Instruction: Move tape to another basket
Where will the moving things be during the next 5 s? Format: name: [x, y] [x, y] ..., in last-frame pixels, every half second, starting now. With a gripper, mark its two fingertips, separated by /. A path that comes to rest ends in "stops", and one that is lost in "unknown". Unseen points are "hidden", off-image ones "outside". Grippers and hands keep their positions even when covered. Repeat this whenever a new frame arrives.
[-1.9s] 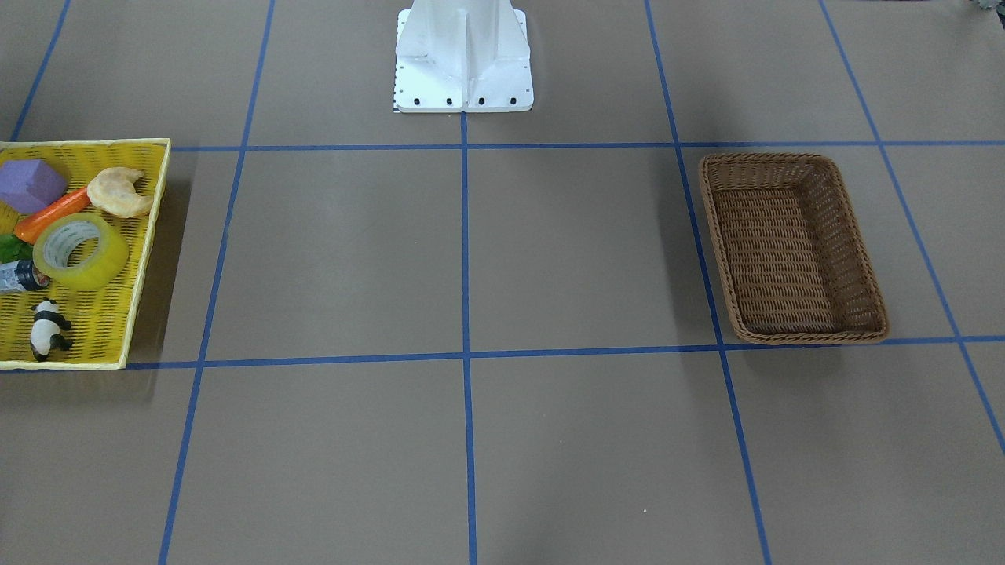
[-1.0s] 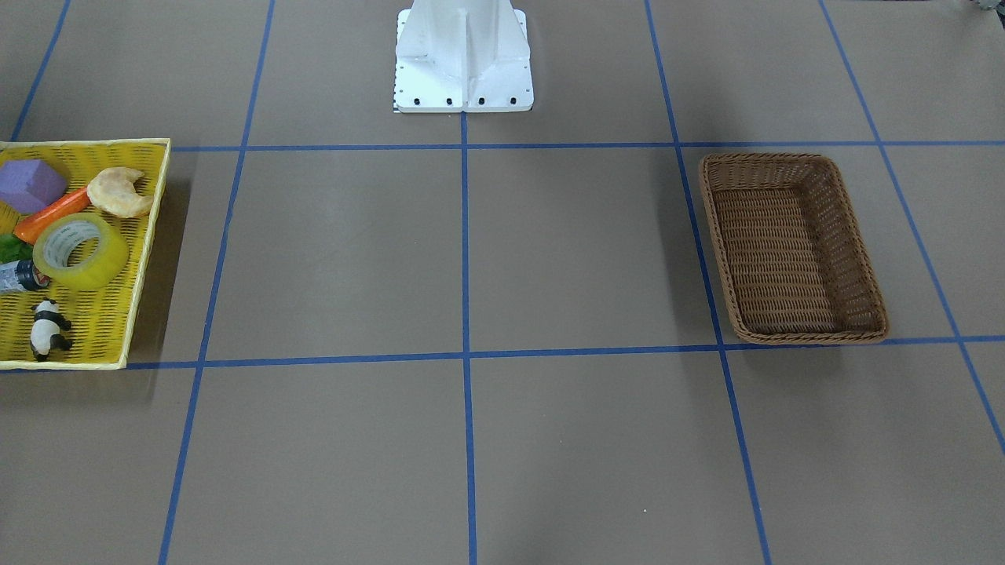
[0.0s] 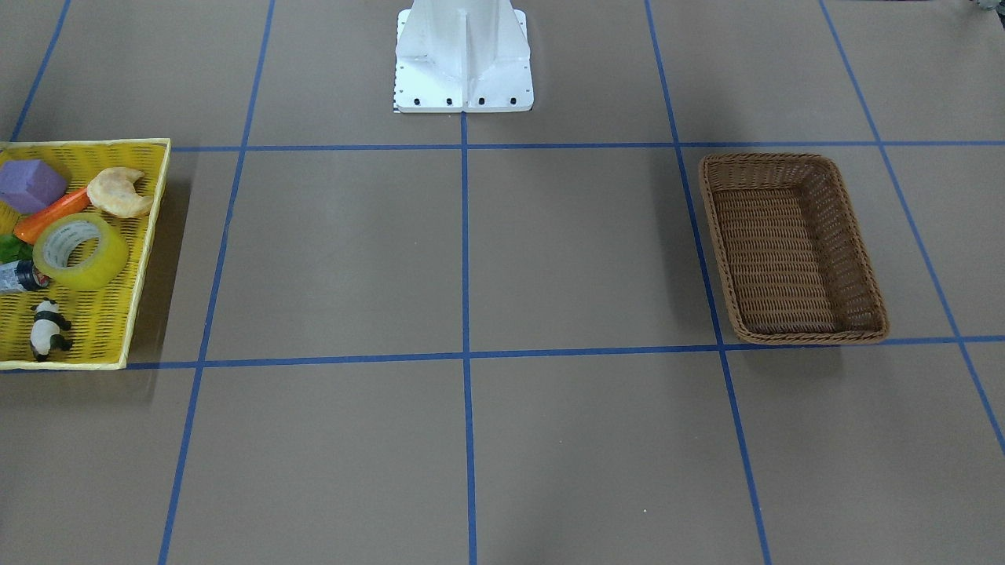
robot's right gripper: outside outside outside [82, 268]/[26, 264] [104, 263]/[49, 261] [119, 260]/[69, 258] [121, 255]/[71, 252] [120, 251]/[73, 248] [131, 247]/[84, 245] [126, 246]/[80, 243] [120, 246]/[104, 245]

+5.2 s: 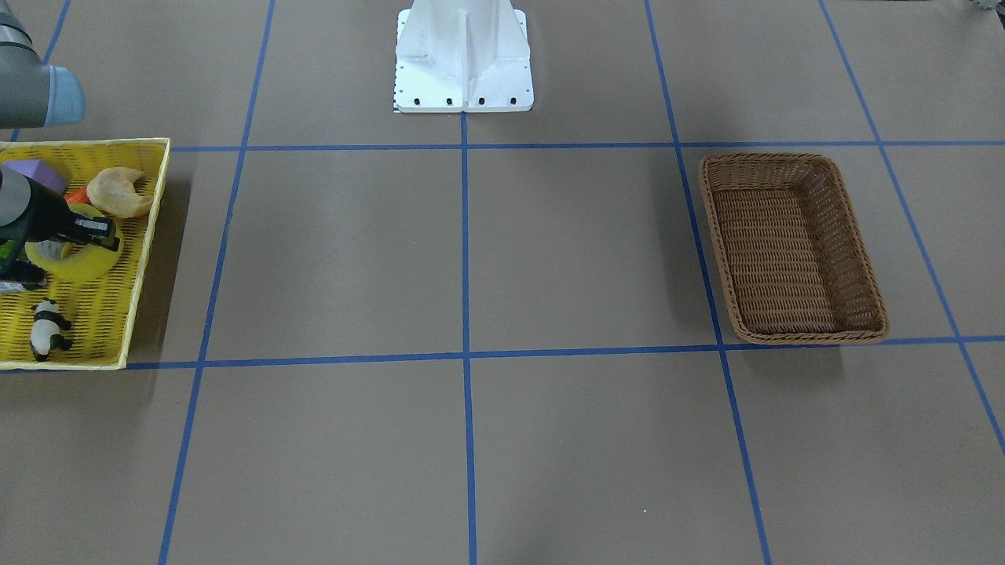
yellow tape roll: [75, 243] [45, 235] [56, 220] [94, 200] [132, 179] [177, 214] [245, 233] [298, 212] [343, 169] [384, 128] [409, 95]
robot's left gripper: outside outside outside outside [998, 218]/[951, 194] [1003, 275]/[950, 244] [994, 319]/[930, 287] [918, 358]/[859, 331] [749, 324]/[713, 312] [625, 260]/[597, 256] [554, 217]/[536, 197]
robot's right gripper: [116, 244]/[103, 244] [75, 231]/[62, 231] [82, 217]/[69, 219] [144, 170]/[132, 177] [179, 118]/[167, 131] [219, 177]/[207, 190] [279, 208]/[268, 221] [354, 188]/[345, 201] [380, 140]/[373, 155] [408, 79]/[404, 97] [430, 41]/[428, 61]

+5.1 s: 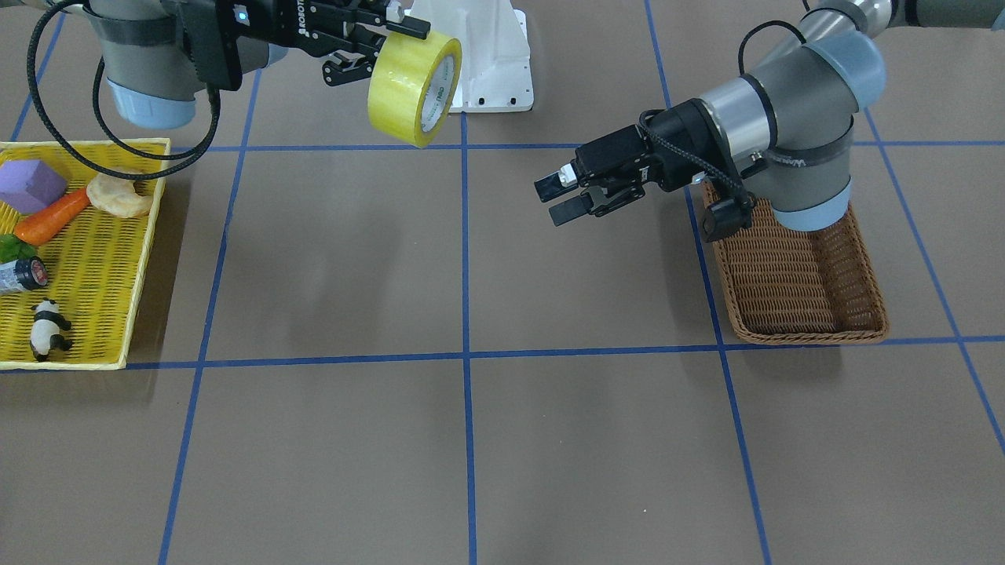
robot's left gripper: [550, 215]/[536, 192] [520, 207]/[508, 185] [471, 174]/[452, 151] [469, 161]/[449, 137] [467, 145]/[448, 120] [457, 141]/[442, 122] [452, 133]/[438, 115] [442, 127]/[431, 112] [437, 122]/[428, 112] [435, 118]/[429, 110] [432, 110]/[426, 104]

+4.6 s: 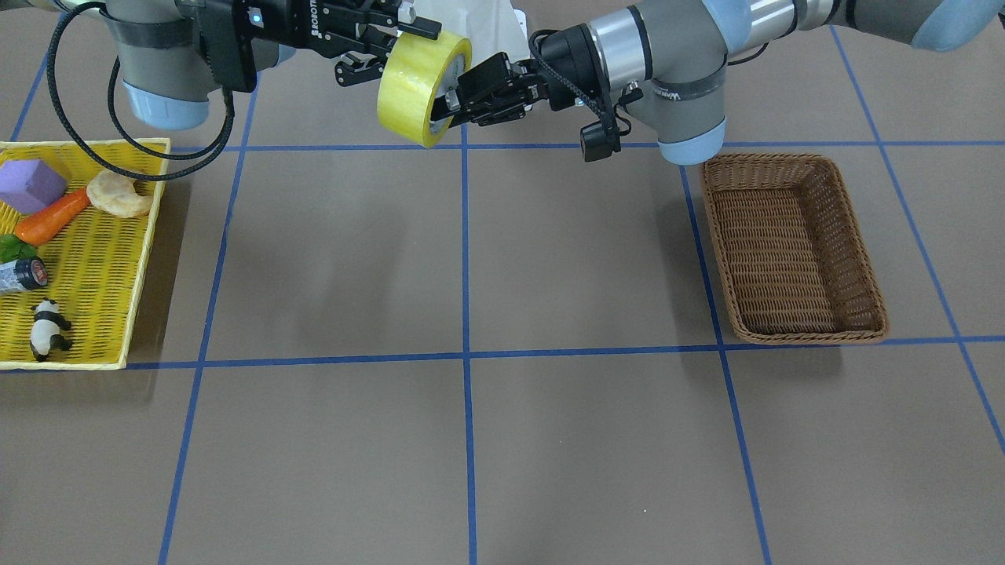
yellow tape roll: [424, 88] [417, 88] [412, 88] [421, 88] [449, 97] [596, 161] [744, 224] [887, 251] [925, 252] [880, 248] [838, 245]
robot's left gripper: [435, 118]/[429, 110] [432, 110]/[426, 104] [433, 110]/[428, 104] [439, 110]/[433, 104] [454, 113]/[448, 107] [531, 166]/[525, 162] [727, 244]/[723, 239] [929, 265]/[922, 262] outside/[995, 254] [938, 245]/[925, 247] [864, 242]/[850, 245]
robot's right gripper: [443, 40]/[440, 60] [443, 19]/[436, 75] [433, 0]/[426, 81] [405, 18]/[398, 97] [327, 74]/[319, 144] [180, 179]/[163, 232] [22, 277]/outside outside outside outside outside

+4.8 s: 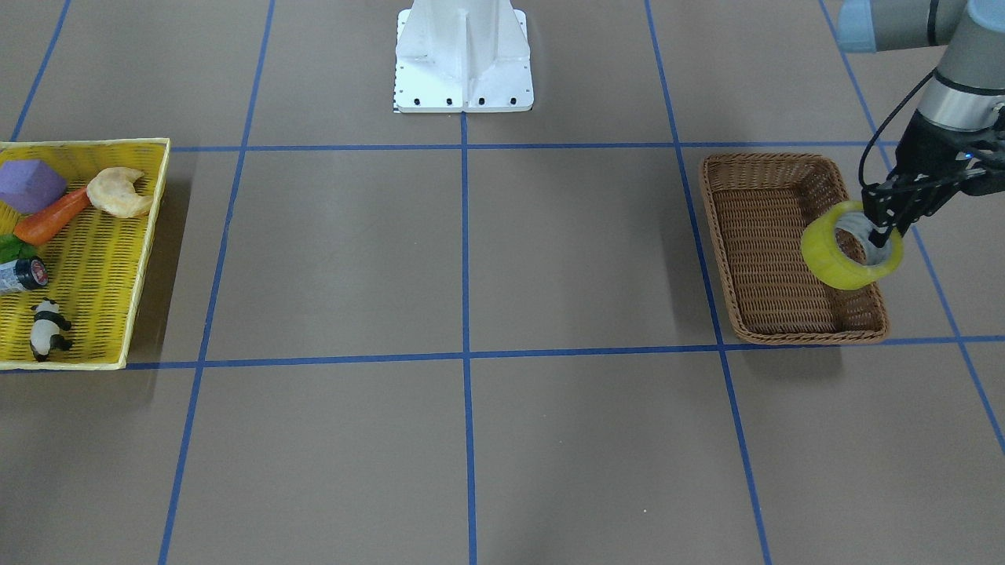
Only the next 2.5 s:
yellow tape roll: [851, 245] [812, 246] [776, 246] stops
robot's left gripper: [888, 241]/[875, 244] [838, 240]/[825, 243] [865, 223]/[819, 235] [951, 196]/[884, 203] outside outside

